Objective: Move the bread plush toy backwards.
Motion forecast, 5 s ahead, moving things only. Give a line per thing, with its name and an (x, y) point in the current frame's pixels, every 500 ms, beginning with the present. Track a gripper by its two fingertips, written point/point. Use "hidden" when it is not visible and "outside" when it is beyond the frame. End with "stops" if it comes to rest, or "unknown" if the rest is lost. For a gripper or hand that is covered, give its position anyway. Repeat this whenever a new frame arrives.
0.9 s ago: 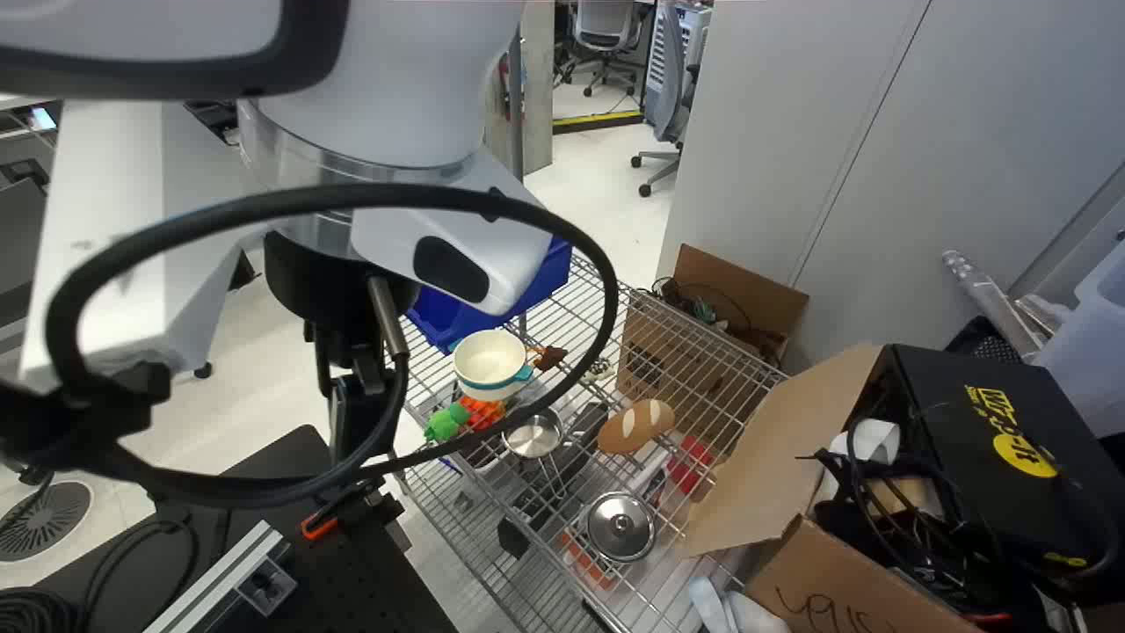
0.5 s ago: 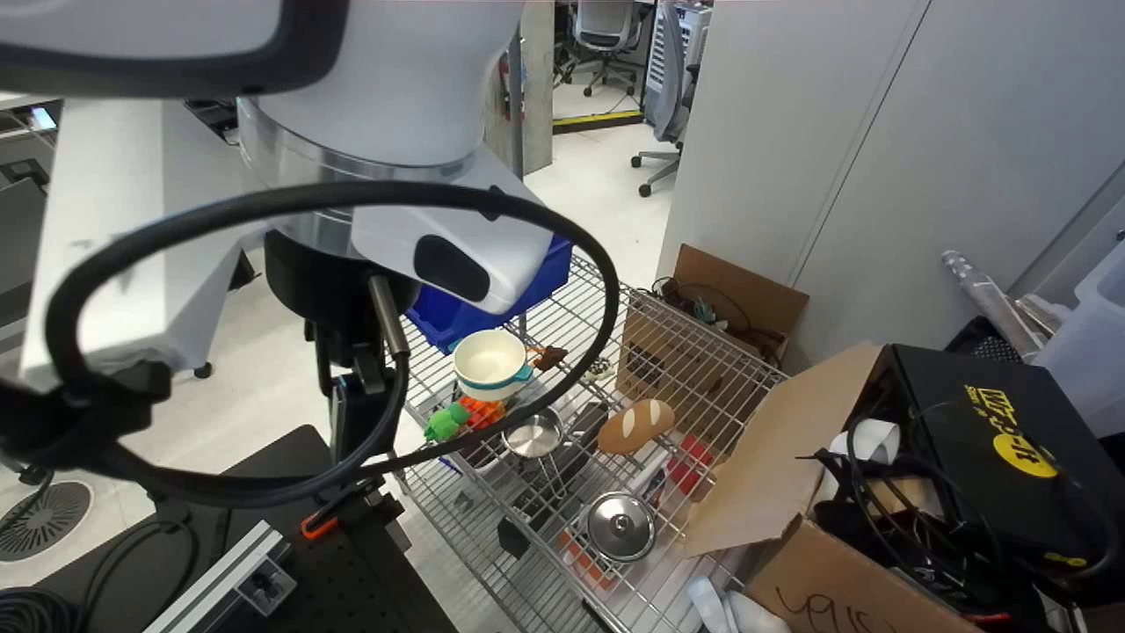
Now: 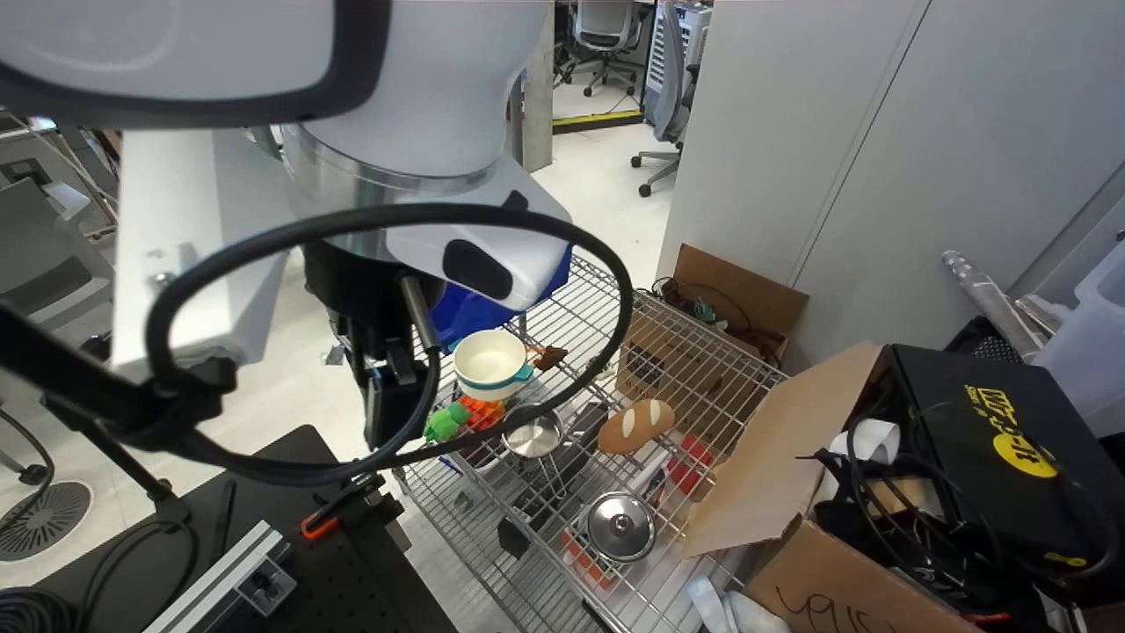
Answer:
brown bread plush toy: (636, 426) (636, 426) (636, 426) (636, 426) (635, 424) (656, 402) (682, 371) (697, 379) stops
gripper: (380, 435)/(354, 339) (521, 378)/(493, 305) (599, 385)/(577, 328) (635, 430)/(610, 381) (644, 445)/(624, 410) (649, 417)/(643, 406) (675, 372)/(672, 367) (688, 387)/(686, 382) (700, 382)/(697, 360) (701, 399)/(699, 355) (676, 385)/(674, 339)

